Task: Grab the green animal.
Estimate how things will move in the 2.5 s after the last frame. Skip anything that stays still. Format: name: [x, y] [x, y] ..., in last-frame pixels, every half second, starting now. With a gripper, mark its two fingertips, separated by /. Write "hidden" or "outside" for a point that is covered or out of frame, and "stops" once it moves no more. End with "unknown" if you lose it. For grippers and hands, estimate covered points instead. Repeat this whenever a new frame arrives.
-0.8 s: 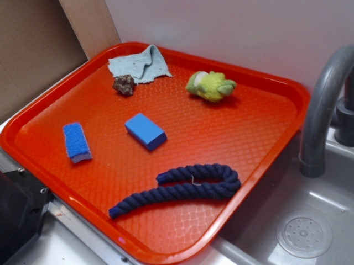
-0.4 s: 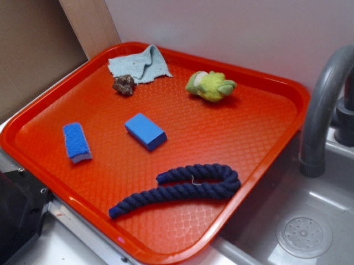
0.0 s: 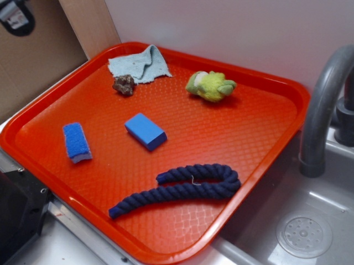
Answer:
green plush animal: [211, 86] [211, 86] [211, 86] [214, 88] [190, 80] [125, 52]
robot's right gripper: outside/[33, 19] outside/[108, 32] [184, 43]/[182, 74] [219, 71]/[215, 98] [214, 80]/[212, 96] [129, 42]/[139, 57]

